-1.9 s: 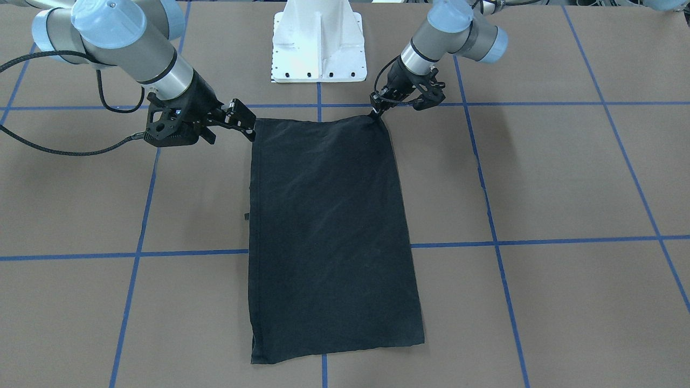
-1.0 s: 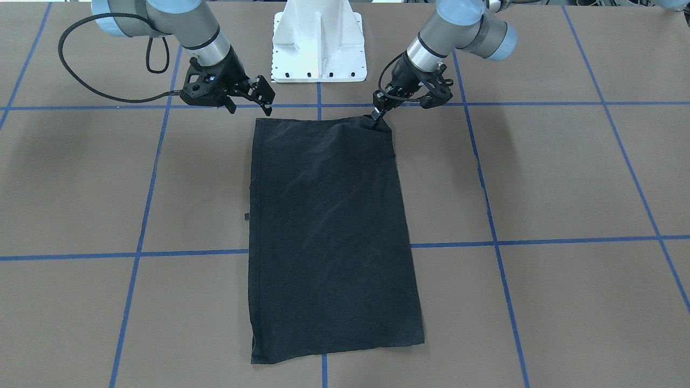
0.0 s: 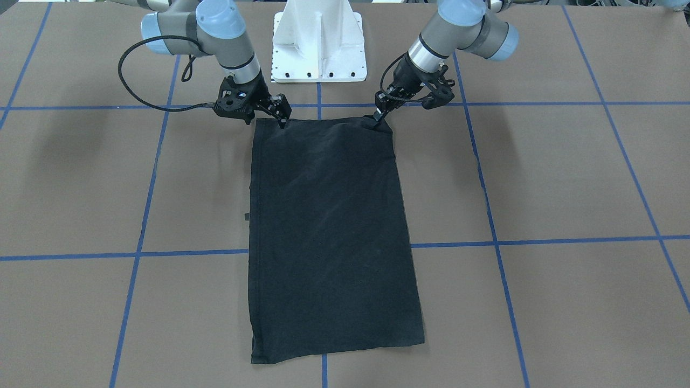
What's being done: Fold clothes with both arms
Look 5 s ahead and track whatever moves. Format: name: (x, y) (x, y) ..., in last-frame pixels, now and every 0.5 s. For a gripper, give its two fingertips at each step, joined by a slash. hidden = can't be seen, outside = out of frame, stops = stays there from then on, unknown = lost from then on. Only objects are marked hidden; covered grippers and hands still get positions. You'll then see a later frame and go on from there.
black garment with white logo: (329, 240) (329, 240) (329, 240) (329, 240) (329, 240) (329, 240) (329, 240) (329, 240) (329, 240) (319, 216) (309, 192)
robot's left gripper: (377, 120)/(376, 120) (378, 120)/(377, 120) (378, 120)/(377, 120) (377, 120)/(377, 120) (377, 120)/(377, 120) (377, 120)/(377, 120) (377, 120)/(377, 120) (377, 120)/(377, 120) (376, 119)/(376, 119) (374, 107)/(373, 107) (370, 87)/(369, 87)
robot's right gripper: (282, 127)/(251, 123) (284, 129)/(253, 125) (283, 129)/(253, 125) (283, 128)/(253, 124) (283, 127)/(253, 123) (281, 127)/(256, 124) (280, 126)/(258, 124) (271, 127)/(269, 126) (273, 122)/(271, 122) (267, 103)/(265, 103) (254, 70)/(252, 70)

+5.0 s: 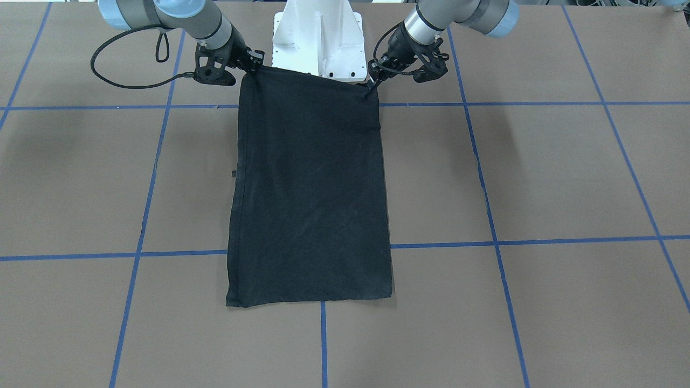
black garment with white logo: (309, 193) (307, 181) (306, 189) (306, 209) (306, 219) (306, 223) (306, 227) (299, 238) stops
robot's left gripper: (370, 88)/(369, 88) (362, 60)/(362, 60) (366, 80)/(365, 80) (376, 150)/(375, 150) (385, 199)/(384, 199) (383, 229)/(383, 230) (392, 246)/(391, 247) (388, 270)/(387, 270) (382, 276)/(381, 277) (396, 276)/(379, 289) (423, 278)/(401, 297)
robot's right gripper: (255, 72)/(253, 72) (248, 60)/(247, 60) (237, 81)/(235, 81) (248, 142)/(247, 142) (242, 196)/(241, 196) (250, 229)/(248, 228) (242, 249)/(241, 249) (223, 277)/(221, 276) (222, 282)/(220, 281) (226, 294)/(207, 282) (268, 275)/(231, 260)

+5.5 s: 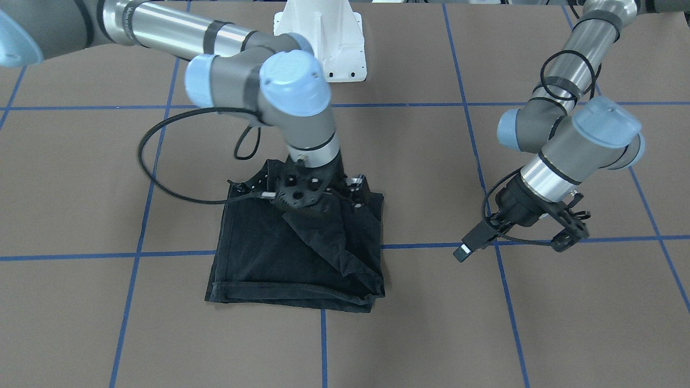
black garment with white logo: (296, 241) (296, 241) (296, 241) (296, 241) (296, 241) (296, 241) (296, 241) (296, 241) (297, 242) (298, 246) (294, 255)
robot's left gripper: (476, 249)/(455, 260) (502, 231)/(482, 240) stops
robot's right gripper: (351, 211)/(309, 203) (370, 180)/(333, 183) (351, 183)/(321, 189) (342, 187)/(318, 192) (342, 186)/(321, 190) (341, 188)/(324, 191) (341, 189)/(328, 192) (335, 191)/(335, 191) (329, 194)/(328, 194) (286, 229)/(285, 229) (245, 298)/(244, 298)

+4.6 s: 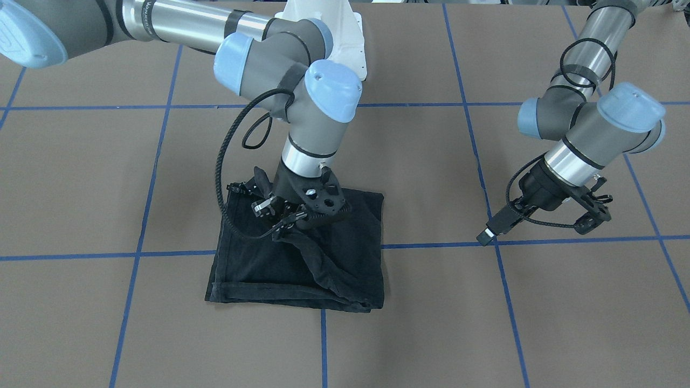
black garment with white logo: (298, 247) (293, 256) (290, 262) (289, 262) (288, 262) (288, 262) (288, 262) (289, 264) (294, 270) (298, 275) (305, 284)
robot's left gripper: (500, 232)/(480, 242) (499, 232)/(480, 243) (498, 232)/(479, 243) (492, 236)/(472, 246) (461, 261)/(438, 273) (417, 279)/(389, 291) (406, 313)/(378, 327) (382, 312)/(355, 324) (371, 312)/(347, 322) (359, 323)/(357, 324) (382, 348)/(381, 349)
robot's right gripper: (279, 236)/(279, 236) (241, 303)/(241, 303) (230, 316)/(229, 316) (229, 323)/(214, 328) (215, 328)/(164, 345) (155, 336)/(96, 352) (150, 335)/(91, 351) stops

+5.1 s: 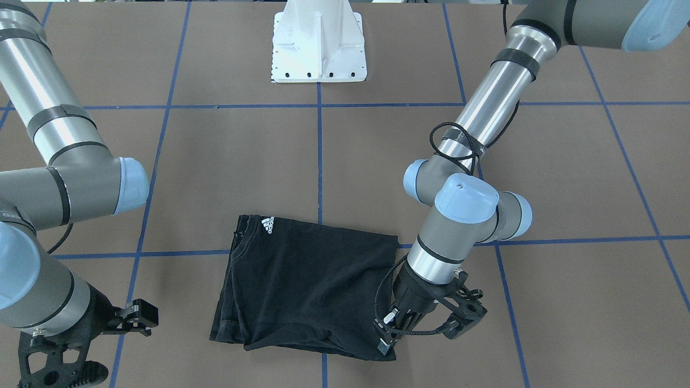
robot's left gripper: (384, 350)/(383, 350) (401, 352)/(384, 358) (477, 307)/(441, 313) (570, 242)/(528, 241) (656, 198)/(606, 190) outside/(653, 175) outside/(677, 174) outside outside outside outside
robot's right gripper: (148, 330)/(91, 345) (134, 334)/(76, 348) (67, 331)/(7, 341) (8, 266)/outside outside outside outside outside outside stops

